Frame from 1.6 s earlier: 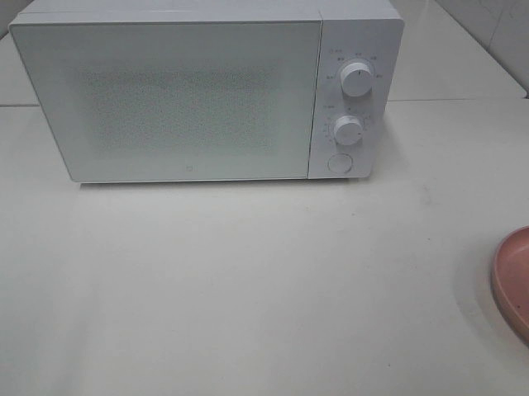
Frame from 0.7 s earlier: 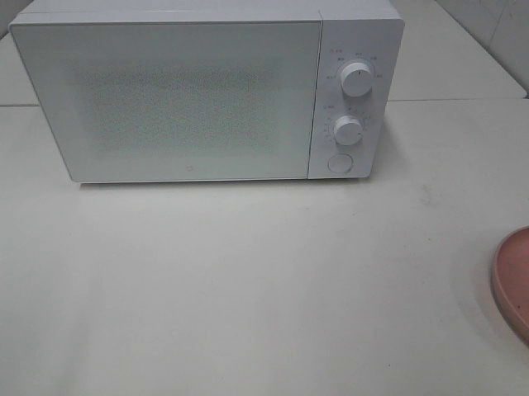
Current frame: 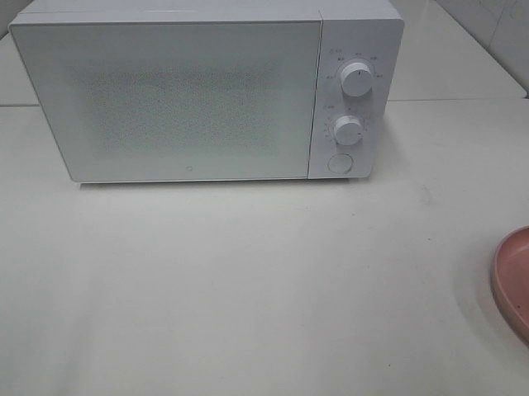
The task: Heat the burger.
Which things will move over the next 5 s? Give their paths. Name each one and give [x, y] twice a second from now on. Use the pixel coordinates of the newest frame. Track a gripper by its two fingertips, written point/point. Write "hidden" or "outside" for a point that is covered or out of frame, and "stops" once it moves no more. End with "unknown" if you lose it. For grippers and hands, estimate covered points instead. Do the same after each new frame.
black gripper: outside outside [524, 54]/[527, 54] [499, 81]/[505, 81] [458, 117]/[465, 117] [401, 150]/[408, 150] [384, 158]/[390, 159] [377, 160]/[383, 161] [367, 176]/[370, 180] [354, 179]/[355, 184] [347, 173]/[348, 178]

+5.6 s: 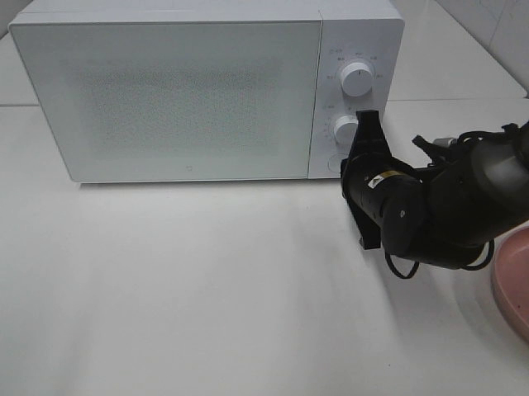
white microwave door: [178, 102] [178, 102] [178, 102] [178, 102] [178, 102] [154, 138] [104, 180] [68, 199] [58, 202] stops
black gripper: [344, 163]/[345, 169] [338, 159]/[339, 165] [338, 159]/[339, 165] [339, 159]/[339, 164] [339, 159]/[340, 164] [337, 159]/[338, 164] [337, 159]/[338, 164] [339, 156]/[340, 162] [344, 149]/[345, 155] [349, 190]/[353, 195] [355, 231]/[361, 234]

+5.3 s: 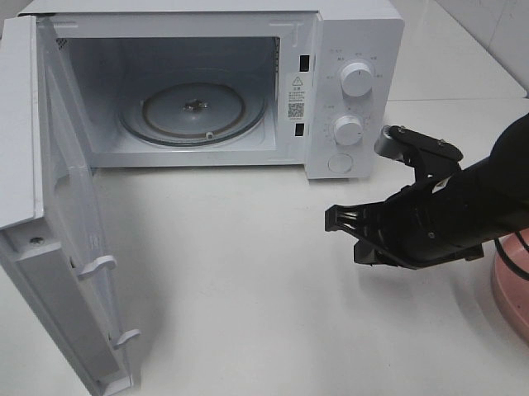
black gripper: [358, 256]/[366, 258] [412, 283]/[451, 280] [436, 281]/[477, 275] [460, 279]/[503, 270] [484, 277]/[527, 266] [466, 287]/[527, 274] [469, 283]/[527, 270] [470, 295]/[527, 281] [469, 299]/[527, 285] [470, 301]/[527, 287] [474, 303]/[527, 290]

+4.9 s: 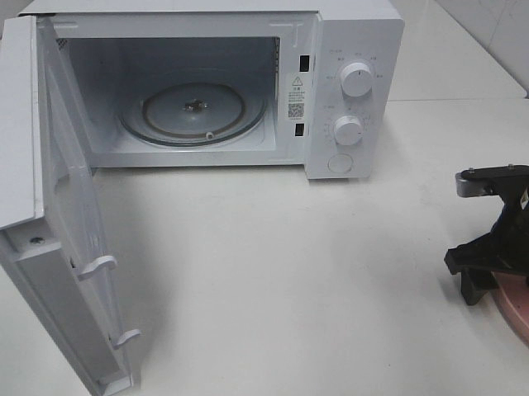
pink plate: [527, 289] [527, 288] [527, 287] [527, 284] hidden hidden hidden hidden hidden [523, 286] [495, 274]
black gripper: [471, 303]/[527, 289] [485, 305]/[520, 295] [499, 307]/[511, 302] [513, 307]/[524, 302] [523, 302]/[527, 297] [527, 298]/[527, 294] [527, 296]/[527, 292] [527, 301]/[527, 297] [527, 315]/[527, 308] [525, 307]/[525, 299] [504, 286]/[506, 276]

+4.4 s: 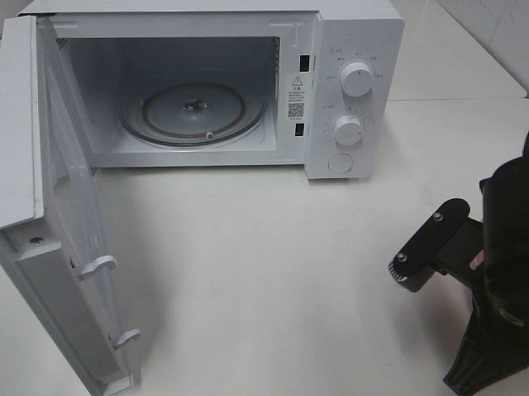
pink plate: [527, 289] [501, 276] [473, 264] [442, 251] [397, 235] [361, 221] [338, 218] [292, 222] [281, 224] [279, 224] [274, 217]
burger: hidden hidden hidden [447, 216] [396, 197] [353, 179] [326, 174] [275, 174] [261, 178] [253, 182] [247, 176]
black gripper: [527, 312]/[527, 304] [508, 290]/[510, 281] [488, 268]/[490, 258] [463, 247]/[466, 236] [422, 229]/[424, 217] [388, 211]/[389, 199] [367, 201]/[369, 189] [332, 197]/[333, 185] [323, 195]/[324, 184] [319, 193]/[321, 181] [319, 184]/[321, 172]

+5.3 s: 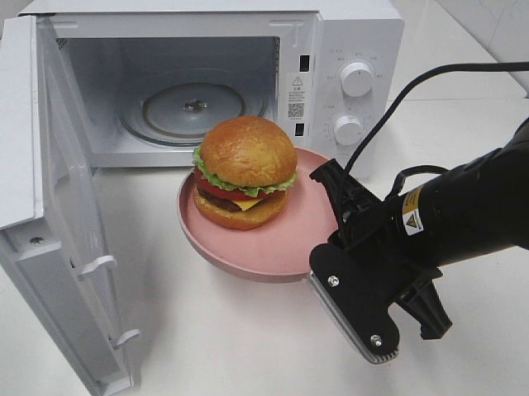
pink plate: [270, 212] [263, 202] [258, 198] [244, 183] [225, 166] [210, 151] [198, 136] [192, 128] [185, 115] [182, 107] [184, 106]
burger: [245, 172] [239, 161] [235, 156] [224, 141] [208, 127] [195, 114] [183, 101] [179, 95] [174, 83] [173, 74] [175, 72]
black gripper: [320, 178]/[322, 167] [318, 169]/[320, 158] [314, 164]/[315, 153] [298, 148]/[299, 137] [271, 130]/[272, 120] [249, 114]/[251, 104] [229, 98]/[231, 89] [219, 91]/[220, 82] [209, 82]/[210, 74] [204, 77]/[206, 69] [204, 76]/[206, 68]

